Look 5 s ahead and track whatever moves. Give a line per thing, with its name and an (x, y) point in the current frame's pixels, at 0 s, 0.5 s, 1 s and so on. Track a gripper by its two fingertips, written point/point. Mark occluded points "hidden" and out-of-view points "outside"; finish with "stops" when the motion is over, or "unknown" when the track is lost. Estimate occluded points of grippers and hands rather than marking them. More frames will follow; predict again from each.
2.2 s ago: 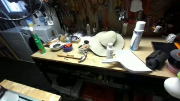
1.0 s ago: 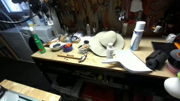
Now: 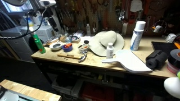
gripper: (58, 31)/(56, 31) (60, 34)/(60, 32) (68, 46)/(71, 43) (70, 48)/(74, 45) (70, 54)/(74, 49) (74, 55)/(77, 49) (77, 55)/(80, 48) (76, 60)/(79, 53) (73, 62)/(75, 55) (74, 59)/(77, 52) (78, 58)/(80, 54)

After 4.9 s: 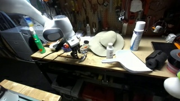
claw hammer with wooden handle: (73, 57) (73, 57) (72, 57) (72, 57) (72, 56) (76, 52) (77, 47) (73, 40) (64, 41) (60, 40) (61, 39)
gripper: (78, 58)/(80, 53) (79, 61)/(80, 56) (78, 60)/(79, 57) (77, 59)/(78, 57) (77, 58)/(78, 56) (80, 55)/(82, 53) (84, 49)/(85, 48) (81, 40)/(80, 38) (73, 39)/(72, 38) (70, 38)/(68, 37) (68, 36)/(66, 36)

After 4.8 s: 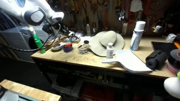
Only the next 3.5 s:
claw hammer with wooden handle: (60, 40) (62, 39) (63, 39) (69, 40) (74, 41) (79, 42) (82, 43) (83, 44)
gripper: (69, 38)/(68, 37) (69, 34)/(67, 34) (69, 35)/(68, 35) (74, 35)/(72, 35) (81, 36)/(79, 36) (85, 38)/(83, 38) (87, 39)/(85, 39) (89, 35)/(84, 35)

